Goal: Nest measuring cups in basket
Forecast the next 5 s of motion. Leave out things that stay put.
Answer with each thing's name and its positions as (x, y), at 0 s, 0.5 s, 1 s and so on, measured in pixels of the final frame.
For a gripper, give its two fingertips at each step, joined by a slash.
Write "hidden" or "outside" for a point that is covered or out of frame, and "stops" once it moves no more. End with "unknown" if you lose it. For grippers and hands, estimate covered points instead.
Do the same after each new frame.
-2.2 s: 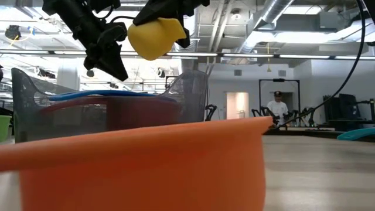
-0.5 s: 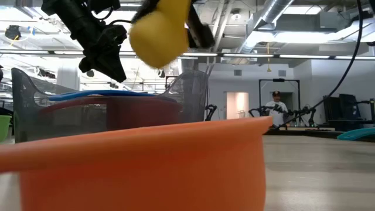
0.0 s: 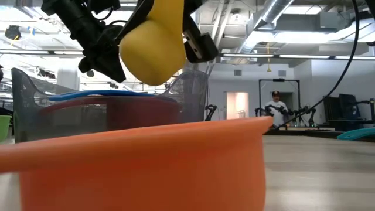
yellow measuring cup: (155, 45) (138, 97) (136, 98) (135, 99) stops
robot's left gripper: (123, 82)/(125, 80) (122, 82)/(124, 81) (120, 83)/(122, 81) (111, 84)/(114, 82) (135, 32)/(136, 26) outside outside outside outside outside (172, 41)/(171, 27)
robot's right gripper: (124, 38)/(128, 43) (119, 37)/(135, 56) (117, 24)/(125, 38) outside outside outside outside (253, 18)/(256, 26) (237, 25)/(241, 33) (241, 27)/(244, 35) (239, 24)/(242, 32)

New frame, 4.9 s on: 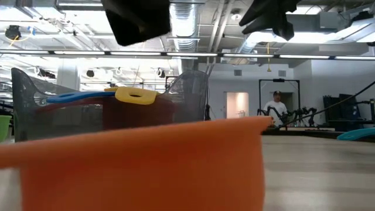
yellow measuring cup: (134, 99) (128, 97) (121, 95) (120, 100) (120, 101) (120, 101) (120, 101) (120, 105) stops
blue measuring cup: (115, 105) (115, 105) (115, 105) (117, 107) (117, 107) (117, 107) (117, 107) (120, 111) stops
translucent grey basket: (110, 111) (113, 111) (117, 111) (120, 113) stops
robot's left gripper: (170, 27)/(170, 10) (173, 91)/(172, 84) (91, 103)/(87, 102) (131, 49)/(130, 45) (108, 92)/(106, 92) (82, 68)/(79, 69) (143, 92)/(143, 93) (97, 96)/(94, 98) (110, 74)/(109, 75) (130, 47)/(130, 48) (138, 45)/(137, 47)
robot's right gripper: (239, 25)/(243, 33) (239, 24)/(242, 32) (240, 24)/(243, 32) (241, 26)/(245, 34) (241, 26)/(244, 34) (243, 29)/(246, 36) (244, 30)/(247, 38) (247, 34)/(250, 41) stops

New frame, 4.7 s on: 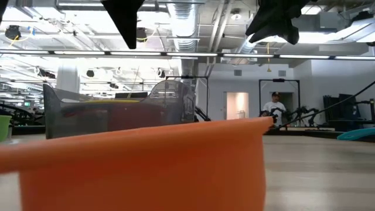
yellow measuring cup: (120, 106) (120, 106) (120, 106) (120, 106) (120, 106) (120, 106) (120, 106) (120, 106) (120, 106) (120, 106) (129, 106)
robot's left gripper: (133, 47)/(133, 49) (140, 42)/(140, 43) (104, 43)/(103, 42) (99, 44)/(97, 42) (90, 36)/(88, 33) (90, 30)/(87, 27) (92, 27)/(90, 24) (93, 42)/(91, 38) (97, 34)/(96, 29) (61, 91)/(61, 89) (66, 117)/(67, 114)
robot's right gripper: (246, 35)/(250, 42) (246, 35)/(250, 42) (245, 36)/(249, 43) (242, 41)/(247, 47) (240, 42)/(244, 48) (238, 42)/(243, 48) (238, 42)/(243, 48) (238, 42)/(242, 48) (238, 42)/(243, 48) (239, 36)/(243, 43) (237, 31)/(241, 39)

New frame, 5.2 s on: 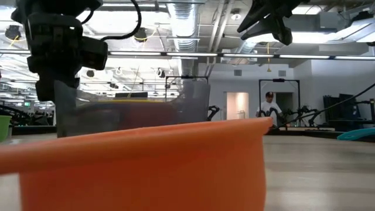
green measuring cup: (2, 128) (2, 128) (2, 128) (2, 128) (3, 128) hidden (63, 39) (98, 55) (134, 72) (130, 83) (131, 100)
robot's left gripper: (73, 115)/(73, 111) (43, 100)/(44, 98) outside outside outside outside (77, 53)/(77, 53) (142, 71)/(142, 71) (151, 79)/(151, 79) (149, 87)/(149, 87) (151, 89)/(150, 88)

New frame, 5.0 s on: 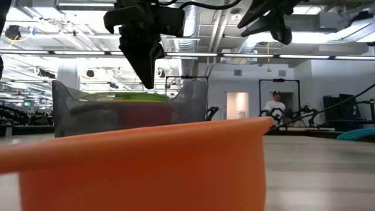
teal measuring cup: (366, 136) (366, 136) (366, 136) (366, 136) (366, 136) (366, 136) (366, 136) (342, 136) (275, 92) (192, 26) (152, 25)
robot's left gripper: (151, 89)/(150, 88) (137, 73)/(135, 72) (86, 61)/(85, 62) (58, 66)/(59, 66) (59, 70)/(60, 70) (62, 70)/(63, 70) (62, 70)/(63, 70) (62, 70)/(63, 70) (62, 70)/(63, 70) (63, 70)/(64, 70) (65, 69)/(66, 69)
robot's right gripper: (238, 28)/(242, 36) (238, 28)/(242, 36) (255, 55)/(260, 62) (297, 102)/(308, 107) (349, 96)/(365, 102) outside outside outside (270, 117)/(270, 117) (185, 12)/(185, 12) (145, 26)/(145, 26)

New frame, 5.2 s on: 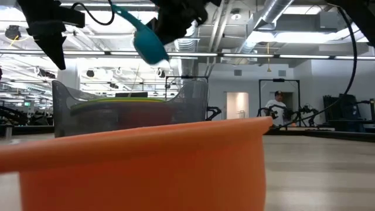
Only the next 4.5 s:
teal measuring cup: (145, 40) (141, 59) (141, 70) (144, 77) (146, 81) (141, 90) (132, 101) stops
robot's left gripper: (64, 69)/(64, 70) (59, 66)/(60, 68) (59, 67)/(60, 68) (57, 67)/(59, 69) (57, 68)/(59, 69) (56, 68)/(58, 69) (55, 69)/(56, 70) (55, 69)/(56, 70) (95, 47)/(95, 40) outside
robot's right gripper: (145, 47)/(145, 47) (141, 59)/(141, 59) (141, 79)/(141, 79) (144, 82)/(143, 82) (145, 84)/(142, 83) (144, 83)/(139, 82) (146, 70)/(144, 64) (208, 65)/(209, 63) (234, 63)/(236, 63) (258, 83)/(260, 84)

